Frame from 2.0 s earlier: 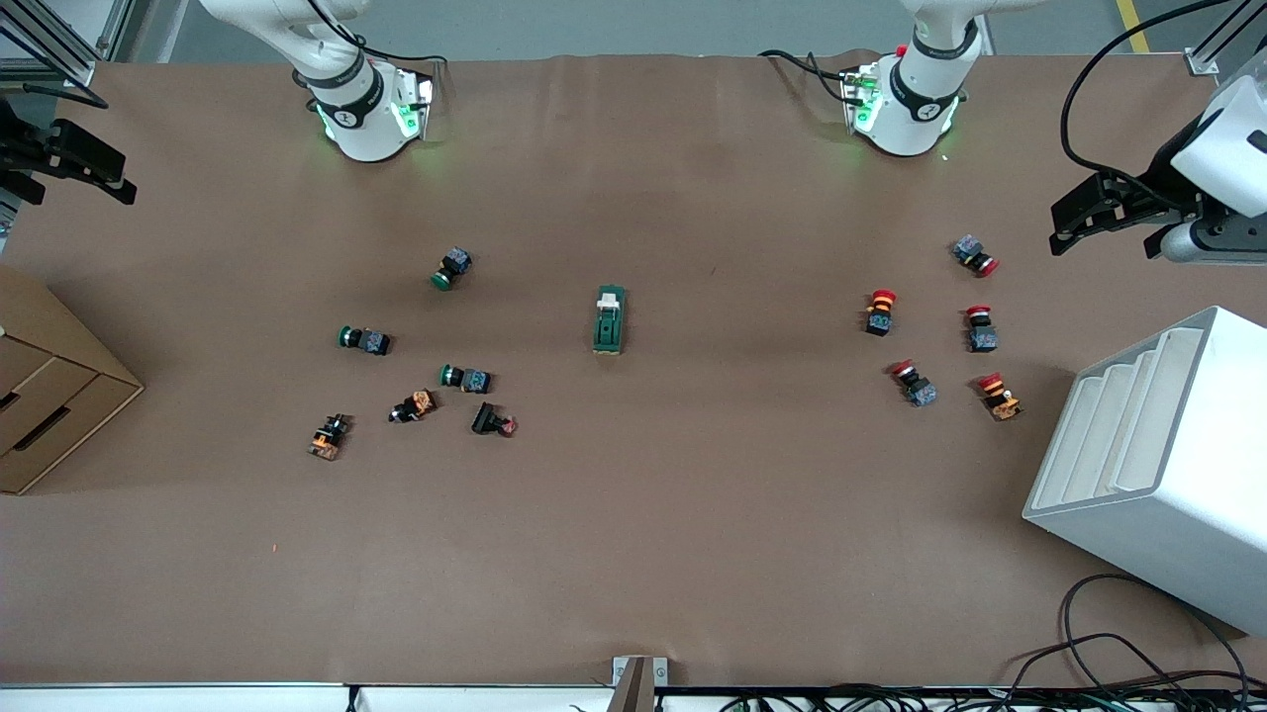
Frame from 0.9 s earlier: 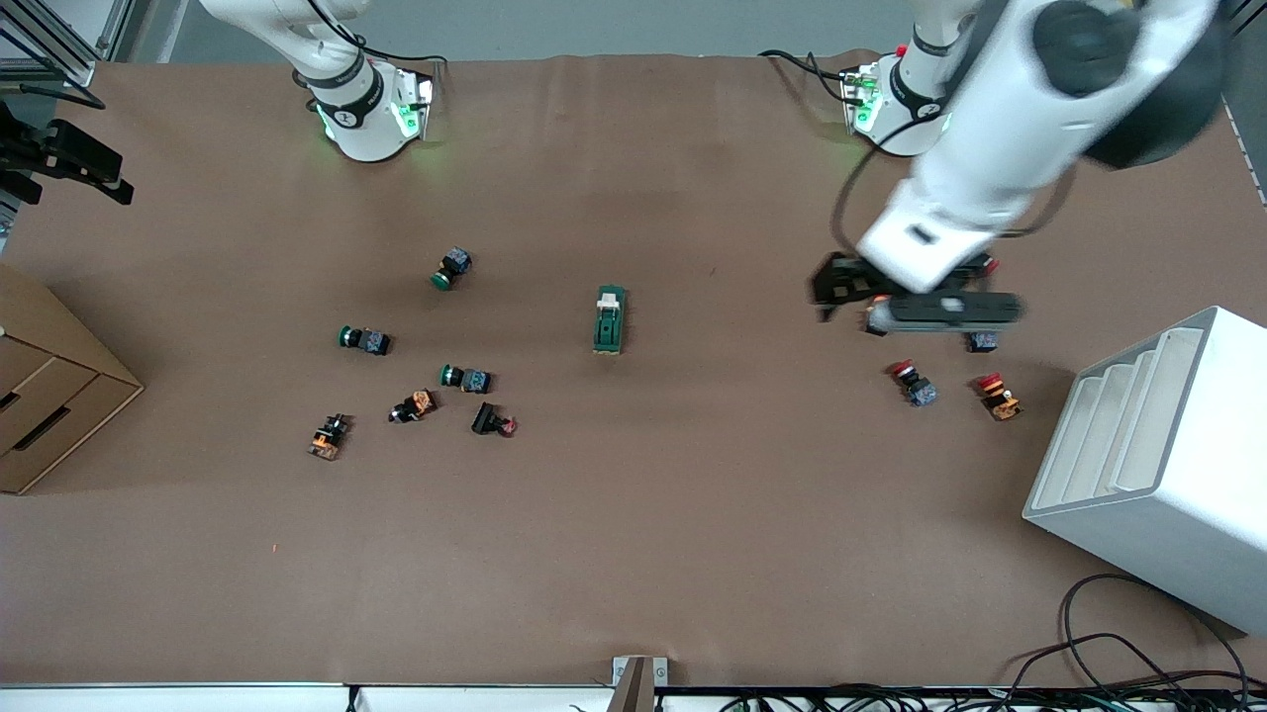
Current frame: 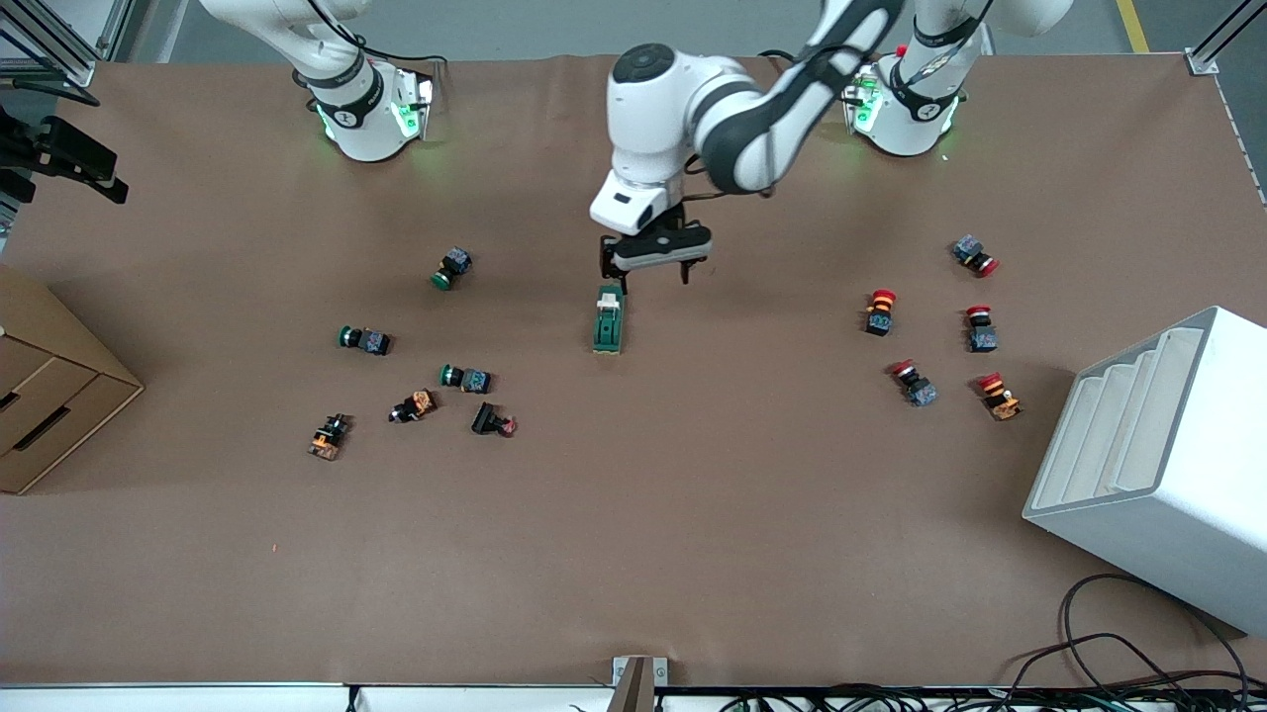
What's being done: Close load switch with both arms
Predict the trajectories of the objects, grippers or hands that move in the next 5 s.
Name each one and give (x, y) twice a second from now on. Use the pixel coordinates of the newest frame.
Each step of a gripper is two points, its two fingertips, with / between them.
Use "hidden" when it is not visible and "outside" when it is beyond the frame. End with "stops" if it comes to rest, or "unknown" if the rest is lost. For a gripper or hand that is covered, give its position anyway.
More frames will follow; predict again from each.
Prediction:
robot's left gripper: (625, 291)/(681, 281) (587, 265)/(637, 259) (589, 274)/(637, 275) (593, 285)/(639, 287) (592, 287)/(639, 289) stops
robot's right gripper: (36, 196)/(123, 196) (58, 221)/(142, 222) (103, 293)/(179, 294) (209, 316)/(278, 326) (373, 286)/(432, 315) (530, 296)/(575, 328) (594, 291)/(636, 319) (609, 279)/(649, 305) (613, 289)/(652, 315) (612, 293)/(650, 321) (607, 310)/(645, 340)

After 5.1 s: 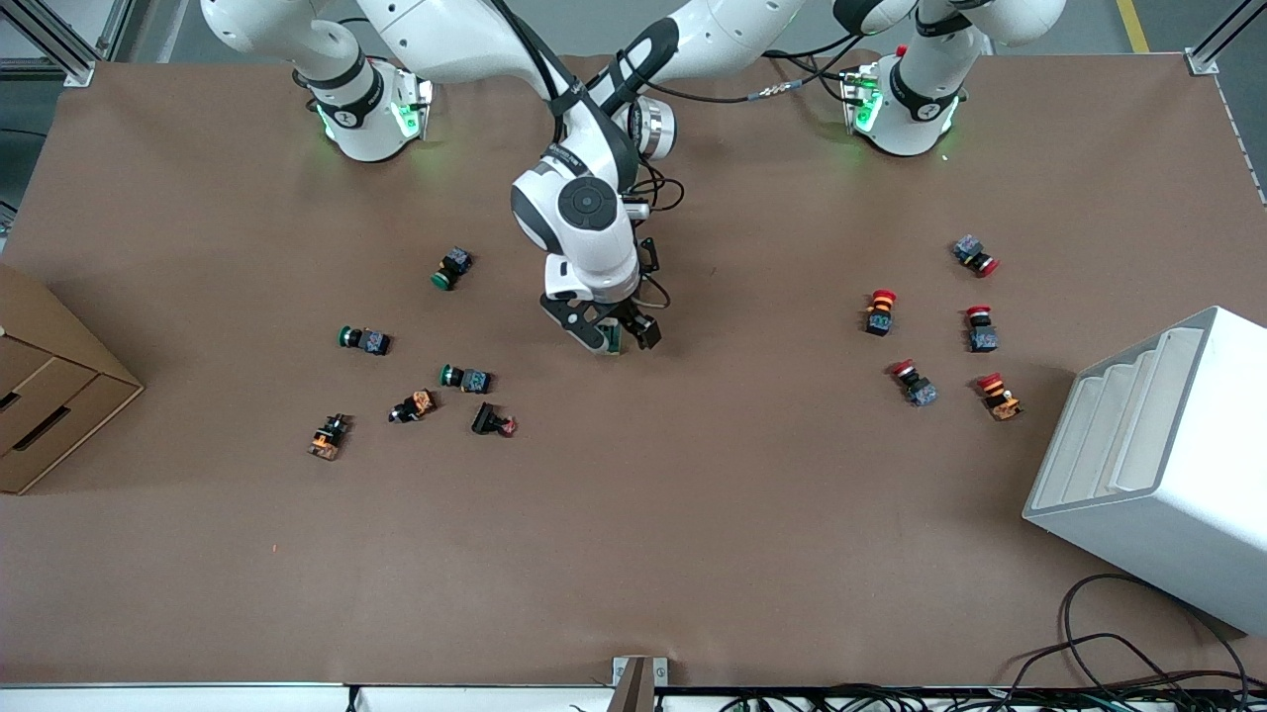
robot's left gripper: (589, 296)/(636, 297) (589, 297)/(636, 298) (589, 297)/(636, 298) (589, 302)/(637, 302) (587, 305)/(635, 306) (590, 304)/(638, 300) (595, 317)/(648, 305) (661, 407)/(718, 378) (814, 493)/(871, 453) (990, 443)/(1058, 416) (1161, 294)/(1246, 279)
robot's right gripper: (606, 313)/(644, 343) (606, 321)/(643, 351) (606, 332)/(643, 362) (601, 345)/(638, 376) (572, 366)/(611, 398) (451, 375)/(503, 400) (307, 358)/(369, 370) (180, 337)/(250, 339) (97, 308)/(174, 315) (97, 295)/(175, 301) (84, 273)/(164, 279)

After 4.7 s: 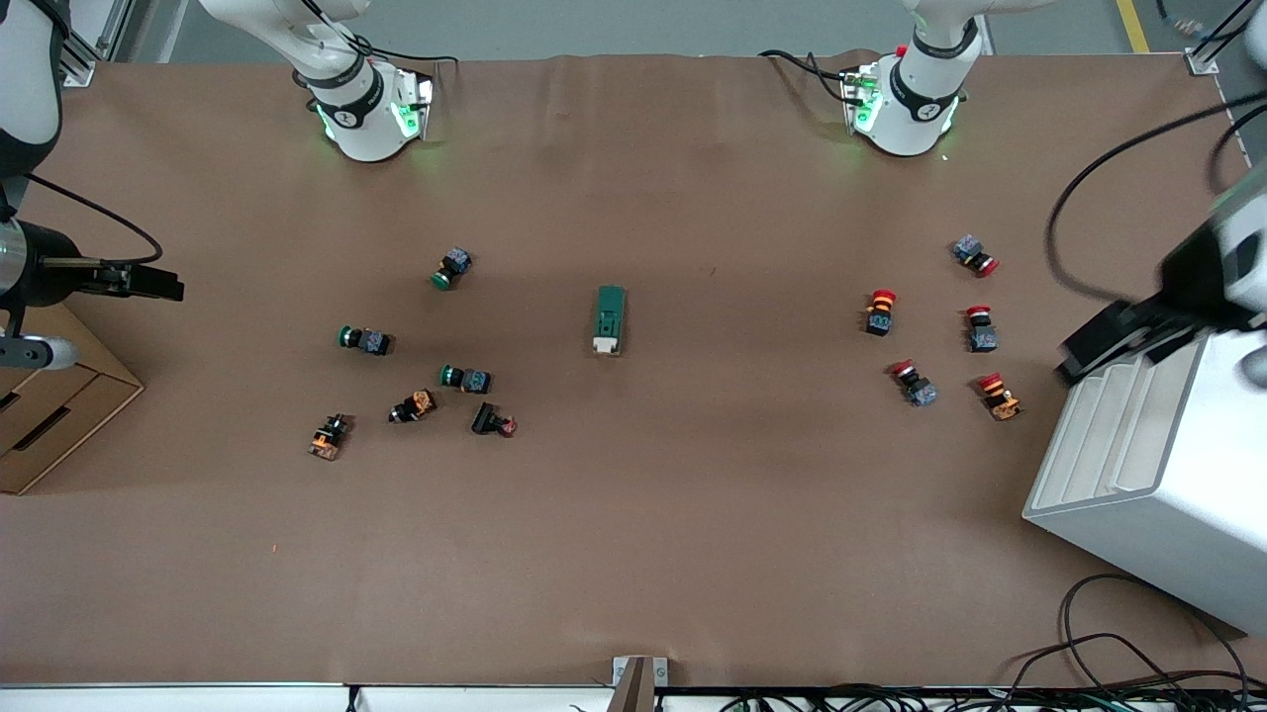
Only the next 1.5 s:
robot's left gripper: (1070, 379)/(1147, 358) (1180, 256)/(1265, 240) (1141, 208)/(1225, 197) (1096, 187)/(1182, 184)
robot's right gripper: (100, 286)/(178, 292) (68, 256)/(150, 262) (69, 224)/(149, 230) (53, 204)/(135, 210)

